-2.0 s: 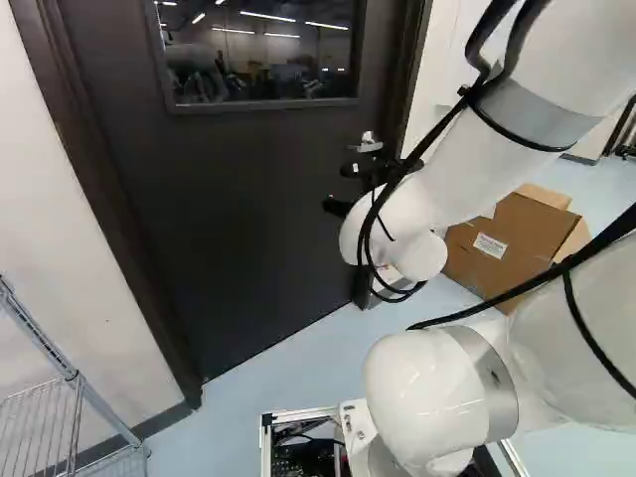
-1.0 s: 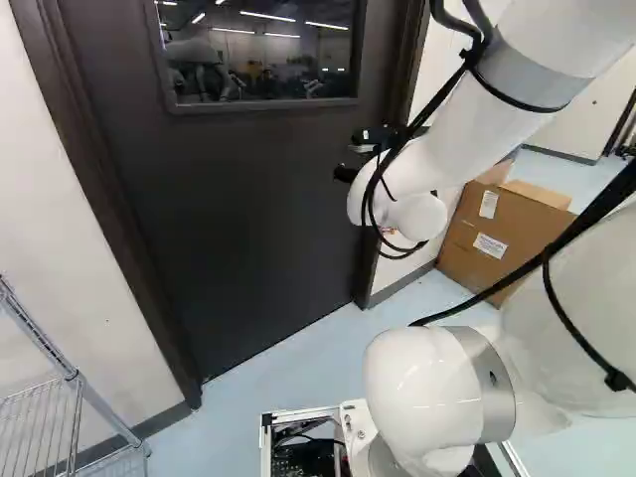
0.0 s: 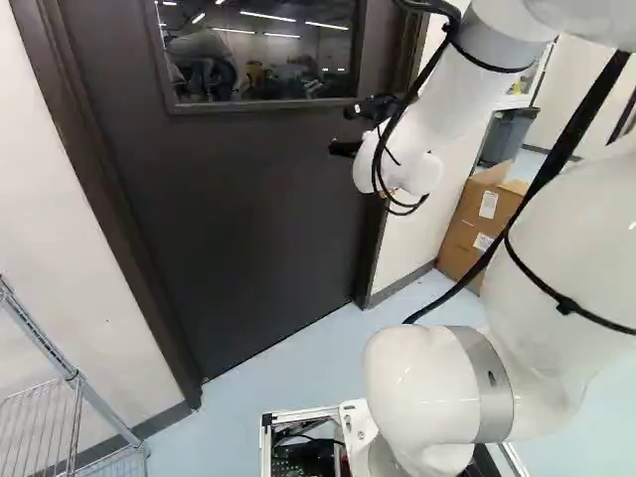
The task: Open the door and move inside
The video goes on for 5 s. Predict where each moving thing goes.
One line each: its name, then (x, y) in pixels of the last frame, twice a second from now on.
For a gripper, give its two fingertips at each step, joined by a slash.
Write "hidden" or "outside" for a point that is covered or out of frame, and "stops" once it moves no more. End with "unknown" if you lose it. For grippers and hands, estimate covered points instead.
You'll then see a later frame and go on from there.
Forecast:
robot's right gripper: (333, 139)/(373, 130) (334, 119)/(372, 121) (331, 111)/(367, 119) (330, 122)/(365, 130) (327, 132)/(361, 140) (326, 143)/(359, 150) (325, 153)/(358, 160) (325, 162)/(357, 169) (329, 160)/(363, 168) (338, 152)/(373, 161) (339, 143)/(375, 148)

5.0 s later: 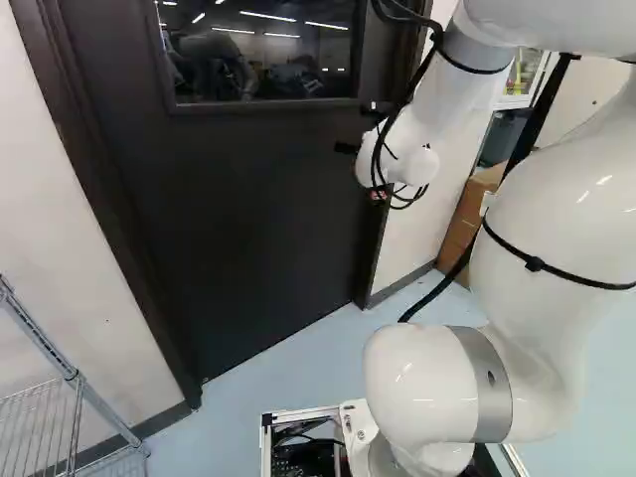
dark door with window: (243, 164) (243, 164) (243, 164) (243, 164) (243, 164) (241, 163) (241, 163) (237, 162) (233, 161) (228, 159) (225, 158)
robot's right gripper: (339, 143)/(375, 148) (338, 133)/(375, 134) (332, 133)/(368, 134) (330, 143)/(364, 143) (330, 152)/(363, 153) (329, 161)/(362, 162) (328, 161)/(361, 162) (329, 159)/(360, 162) (323, 157)/(353, 160) (313, 156)/(342, 158) (308, 160)/(337, 160)

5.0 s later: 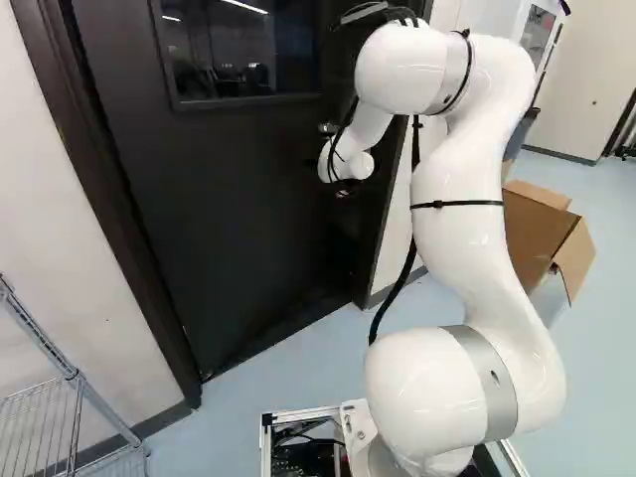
dark door with window: (225, 158) (225, 158) (223, 157) (215, 156) (207, 155) stops
robot's right gripper: (308, 160)/(337, 160) (292, 169)/(321, 163) (273, 173)/(299, 162) (262, 171)/(288, 159) (255, 168)/(280, 156) (256, 171)/(282, 158) (259, 175)/(285, 162) (260, 179)/(288, 166) (268, 178)/(299, 170) (280, 178)/(314, 174) (297, 178)/(333, 178)

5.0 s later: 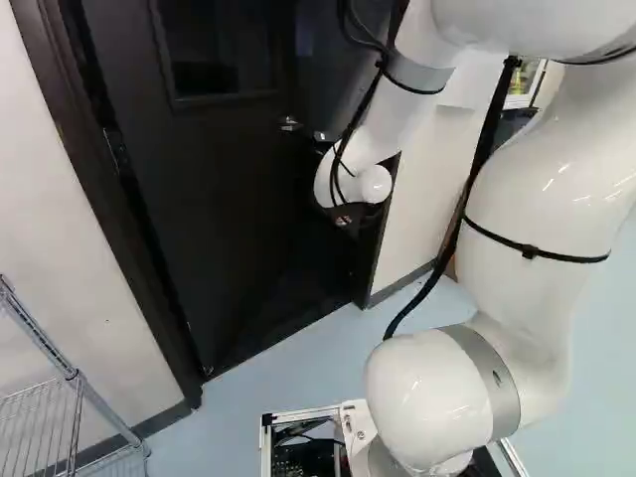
dark door with window: (204, 154) (204, 154) (204, 154) (209, 155) (239, 158) (247, 166) (246, 175) (242, 180) (239, 180) (231, 179) (221, 178)
robot's right gripper: (297, 178)/(333, 178) (309, 181)/(346, 183) (310, 181)/(347, 184) (310, 181)/(347, 184) (310, 181)/(347, 184) (310, 181)/(347, 184) (310, 181)/(347, 184) (310, 181)/(347, 183) (303, 179)/(339, 181) (287, 178)/(323, 179) (272, 178)/(308, 177)

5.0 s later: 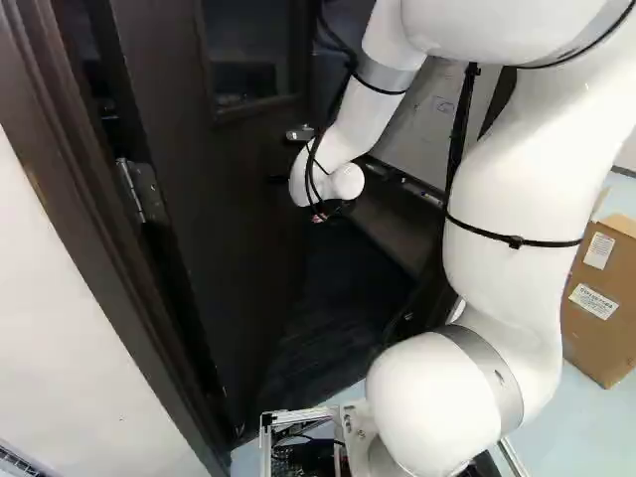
dark door with window: (221, 178) (209, 178) (199, 178) (189, 178) (180, 179) (172, 180) (164, 182) (159, 184) stops
robot's right gripper: (271, 178)/(307, 177) (257, 177)/(292, 175) (242, 175)/(278, 173) (228, 174)/(264, 171) (214, 173)/(249, 169) (199, 176)/(235, 170) (185, 180)/(221, 170) (170, 185)/(205, 171) (163, 189)/(197, 173) (170, 188)/(204, 172) (191, 180)/(226, 170)

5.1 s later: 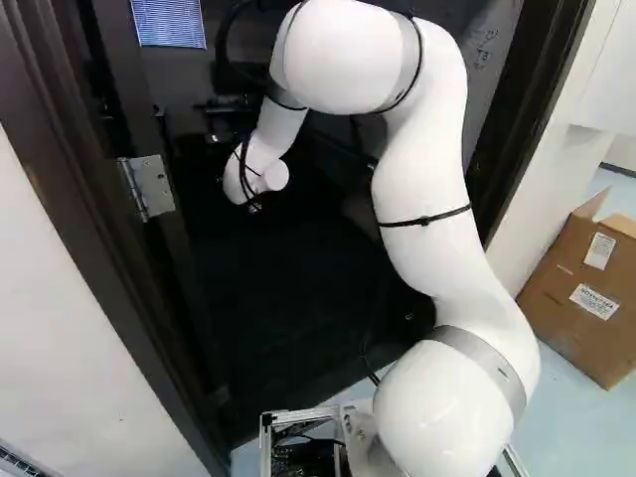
robot's right gripper: (195, 179)/(231, 170) (218, 172)/(253, 169) (237, 169)/(272, 170) (251, 168)/(286, 170) (263, 168)/(297, 170) (266, 169)/(301, 171) (276, 172)/(311, 174) (291, 179)/(328, 180) (309, 193)/(348, 192) (321, 206)/(363, 204) (328, 214)/(370, 212)

